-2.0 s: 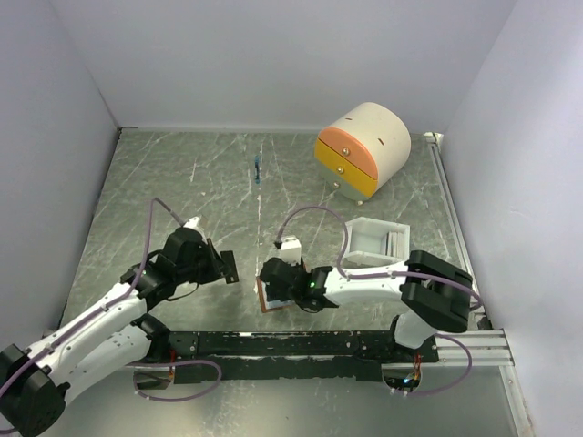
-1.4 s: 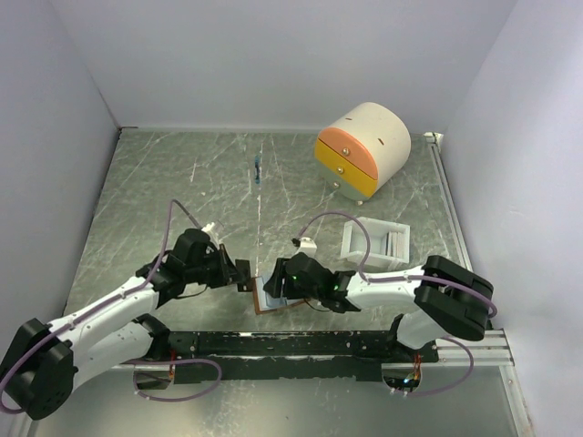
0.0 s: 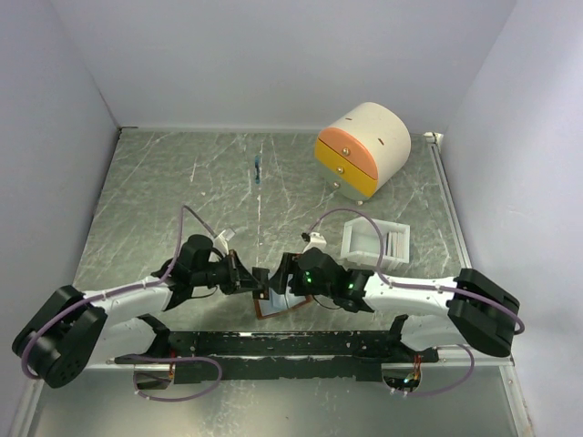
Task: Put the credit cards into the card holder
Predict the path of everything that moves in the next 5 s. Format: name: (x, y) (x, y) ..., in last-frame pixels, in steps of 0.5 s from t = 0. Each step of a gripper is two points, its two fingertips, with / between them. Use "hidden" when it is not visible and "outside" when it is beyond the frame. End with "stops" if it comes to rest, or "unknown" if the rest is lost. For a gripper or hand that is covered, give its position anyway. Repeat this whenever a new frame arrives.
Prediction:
black credit card: (261, 283) (269, 286) (276, 286) (275, 288) (271, 278) (271, 285) (271, 288) (271, 290) stops
robot's left gripper: (261, 285)/(261, 285) (270, 289)/(270, 289) (277, 290)/(277, 290) (276, 290)/(276, 290) (272, 281)/(272, 281) (271, 288)/(271, 288) (271, 292)/(271, 292) (272, 292)/(272, 292) stops
robot's right gripper: (269, 282)/(288, 282) (282, 274)/(293, 274) (290, 277)/(299, 276) (294, 283)/(302, 282) (295, 292)/(301, 291) stops

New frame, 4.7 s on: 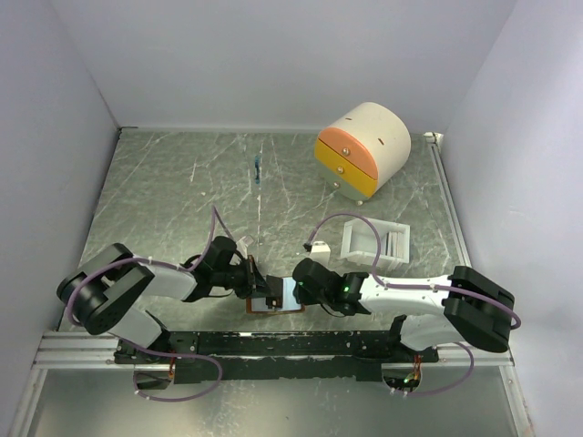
black credit card: (274, 292) (275, 292) (275, 292) (275, 292) (274, 292) (271, 292) (271, 291) (270, 284) (261, 271) (247, 272) (250, 270)
robot's left gripper: (275, 294)/(275, 294) (275, 295)/(275, 295) (275, 295)/(275, 295) (275, 295)/(275, 295) (275, 295)/(275, 295) (273, 294)/(273, 294) (272, 294)/(272, 294) (270, 293)/(270, 293) (260, 276)/(260, 276) (248, 273)/(248, 273) (251, 270)/(251, 270)
robot's right gripper: (295, 293)/(300, 292) (294, 292)/(300, 292) (294, 292)/(300, 292) (293, 293)/(299, 292) (288, 289)/(295, 289) (286, 293)/(293, 293) (284, 293)/(289, 293) (287, 293)/(288, 293) (287, 284)/(290, 284) (269, 290)/(278, 289) (266, 287)/(278, 286)

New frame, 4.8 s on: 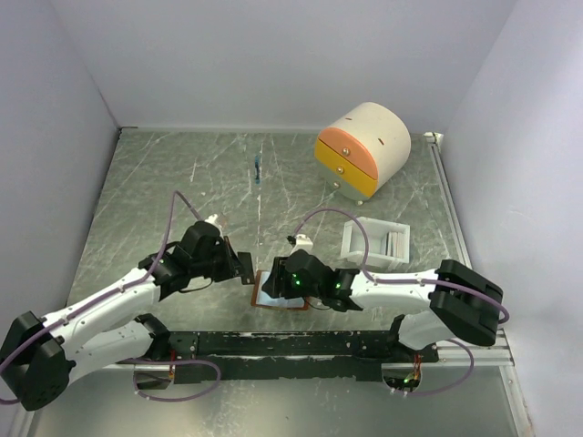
black credit card: (246, 269) (258, 272) (267, 279) (269, 281) (274, 280) (287, 282) stops
robot's left gripper: (247, 270)/(247, 270) (259, 274)/(259, 274) (267, 284)/(267, 284) (271, 285)/(271, 285) (262, 276)/(267, 275) (251, 281)/(255, 280) (250, 293)/(254, 292) (254, 293)/(257, 293) stops
robot's right gripper: (263, 287)/(275, 286) (278, 282)/(289, 282) (275, 285)/(285, 285) (276, 280)/(279, 280) (281, 278)/(281, 278) (293, 279)/(293, 279) stops

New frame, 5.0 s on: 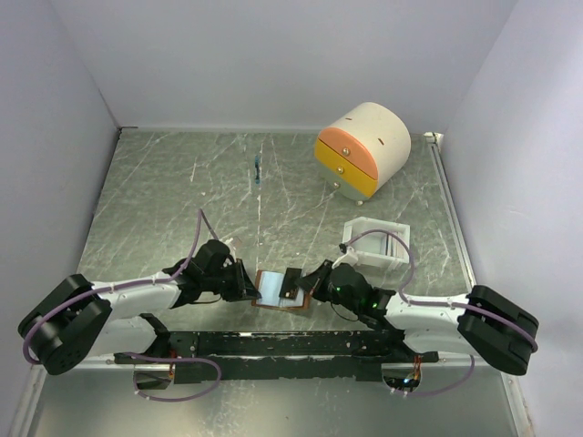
black credit card: (291, 283) (290, 287) (289, 289) (287, 290) (285, 290) (284, 292) (281, 290) (279, 288) stops
robot's left gripper: (258, 296)/(260, 295) (258, 296)/(260, 296) (259, 296)/(260, 296) (259, 297)/(259, 296) (258, 297)/(259, 297) (258, 297)/(259, 297) (256, 295)/(256, 295) (250, 291)/(256, 289) (241, 285)/(251, 283) (243, 286)/(250, 285) (247, 288)/(254, 286)
robot's right gripper: (297, 281)/(297, 281) (296, 284)/(296, 284) (295, 287)/(295, 287) (292, 287)/(292, 287) (291, 287)/(291, 287) (290, 290)/(290, 290) (287, 285)/(288, 286) (285, 285)/(286, 285) (280, 285)/(281, 285) (277, 282)/(282, 283) (271, 286)/(277, 287)

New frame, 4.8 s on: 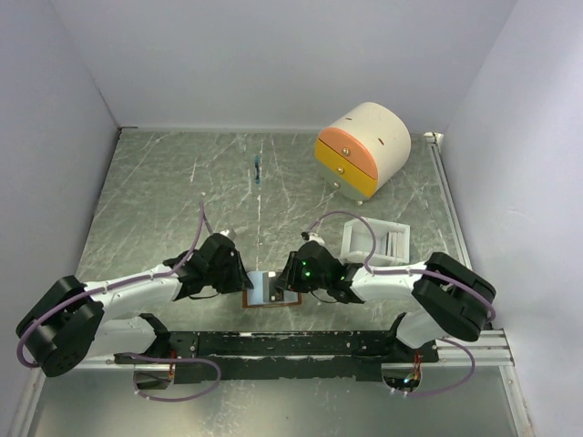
black credit card: (276, 287) (275, 287) (268, 288) stops
robot's left gripper: (246, 287)/(252, 285) (248, 289)/(254, 287) (250, 289)/(256, 288) (250, 289)/(256, 287) (248, 273)/(262, 270) (241, 257)/(265, 259) (238, 254)/(260, 261) (234, 255)/(257, 263) stops
robot's right gripper: (275, 284)/(281, 285) (274, 284)/(282, 285) (269, 286)/(274, 287) (267, 288)/(274, 288) (274, 271)/(285, 269) (309, 238)/(322, 237) (357, 226)/(371, 229) (377, 228)/(392, 231) (382, 238)/(398, 240) (386, 237)/(397, 239) (388, 235)/(397, 236)

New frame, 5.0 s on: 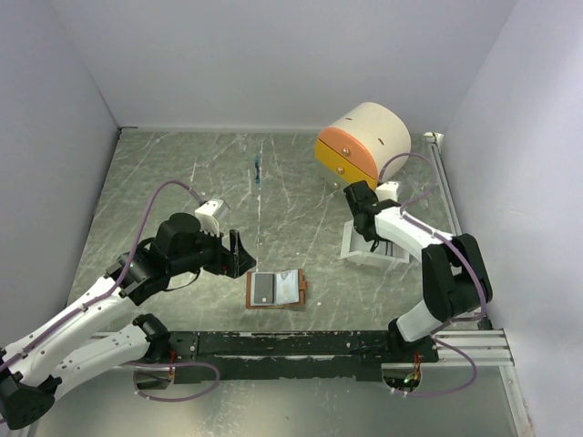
silver credit card with black stripe: (389, 244) (389, 244) (389, 244) (389, 244) (388, 244) (386, 243) (384, 242) (377, 235) (352, 228) (308, 241) (277, 253)
robot's left gripper: (232, 254)/(255, 261) (232, 254)/(255, 261) (232, 253)/(255, 261) (231, 253)/(254, 260) (231, 253)/(254, 260) (231, 253)/(254, 260) (231, 253)/(254, 260) (232, 254)/(255, 261) (247, 260)/(263, 262) (269, 256)/(275, 256) (275, 256)/(276, 256)
robot's right gripper: (389, 235)/(397, 236) (382, 235)/(398, 238) (384, 238)/(400, 240) (389, 237)/(398, 239) (390, 237)/(397, 238) (391, 235)/(396, 236) (390, 232)/(391, 232) (380, 222)/(381, 223) (354, 211)/(355, 211) (319, 228)/(319, 229) (286, 240)/(286, 240)

